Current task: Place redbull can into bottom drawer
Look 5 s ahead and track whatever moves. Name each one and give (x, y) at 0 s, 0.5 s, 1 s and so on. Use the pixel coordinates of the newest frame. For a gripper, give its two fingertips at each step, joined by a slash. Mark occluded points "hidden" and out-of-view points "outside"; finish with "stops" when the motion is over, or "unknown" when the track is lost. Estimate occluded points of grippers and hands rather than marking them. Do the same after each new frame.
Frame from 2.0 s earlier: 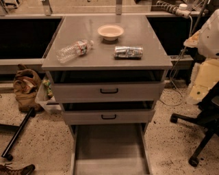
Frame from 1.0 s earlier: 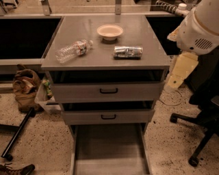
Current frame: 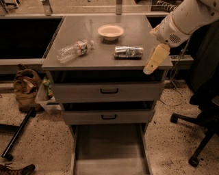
silver redbull can: (129, 52) (129, 52) (129, 52) (129, 52) (129, 52) (129, 52) (129, 52) (129, 52) (130, 52) (131, 51) (137, 53)
robot gripper with yellow fingers: (147, 71)/(150, 32) (146, 70)/(149, 31) (145, 67)/(148, 31) (144, 64)/(147, 31) (142, 60)/(146, 31) (140, 61)/(144, 32) (136, 62)/(138, 34) (130, 62)/(133, 38) (129, 59)/(131, 41) (130, 56)/(131, 44) (134, 57)/(136, 46)

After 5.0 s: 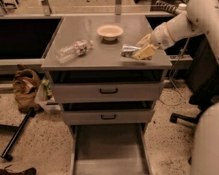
silver redbull can: (137, 53) (138, 61) (135, 74) (137, 81) (136, 88) (132, 95) (129, 102) (122, 123) (114, 138) (109, 140) (109, 142)
robot gripper with yellow fingers: (134, 57)/(136, 46) (136, 65)/(137, 54) (133, 79)/(135, 67) (135, 87)/(137, 74) (133, 94)/(135, 81) (130, 101)/(132, 88) (127, 108)/(129, 95) (120, 128)/(123, 116) (112, 144)/(115, 133) (107, 146)/(111, 135) (106, 147)/(111, 136)

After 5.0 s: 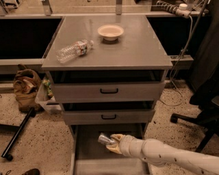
silver redbull can: (109, 142) (108, 144) (105, 148) (104, 147) (102, 143) (103, 144) (104, 145) (106, 145) (108, 145) stops
robot gripper with yellow fingers: (106, 147)/(111, 136) (105, 148)/(109, 139) (103, 152)/(107, 144) (102, 151)/(107, 142) (100, 147)/(105, 139) (101, 147)/(106, 140) (102, 148)/(107, 141) (104, 149)/(110, 141) (106, 149)/(111, 141) stops

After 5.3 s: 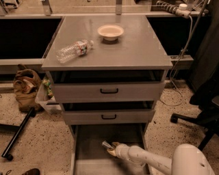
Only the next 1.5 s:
robot gripper with yellow fingers: (107, 150)/(112, 143) (108, 149)/(113, 142) (106, 153)/(116, 140) (105, 156)/(119, 137)

